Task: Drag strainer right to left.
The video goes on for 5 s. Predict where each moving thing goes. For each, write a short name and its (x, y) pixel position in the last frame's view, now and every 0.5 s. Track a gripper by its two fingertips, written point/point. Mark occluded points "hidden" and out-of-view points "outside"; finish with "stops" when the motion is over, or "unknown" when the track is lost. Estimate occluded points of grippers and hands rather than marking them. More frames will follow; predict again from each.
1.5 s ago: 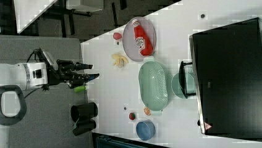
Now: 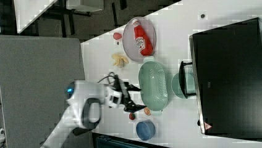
green oval strainer: (153, 86) (153, 86) (153, 85) (153, 85) (146, 84) (135, 87) (125, 89) (120, 87) (115, 85) (111, 88) (108, 90)
black robot gripper: (142, 90)/(147, 106) (152, 77)/(156, 92) (152, 78)/(155, 93) (151, 79)/(154, 94) (142, 78)/(145, 94) (133, 82)/(135, 97) (125, 84)/(126, 98) (120, 82)/(121, 96) (115, 80)/(115, 93) (111, 83)/(112, 96) (107, 85)/(108, 97)

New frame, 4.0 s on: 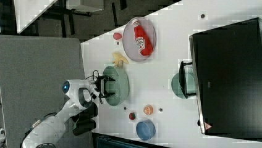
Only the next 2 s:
green oval strainer: (115, 85) (111, 88) (108, 90) stops
black robot gripper: (115, 80)/(115, 93) (111, 83)/(112, 96) (107, 85)/(108, 97) (95, 74)/(100, 88) (83, 64)/(92, 79)

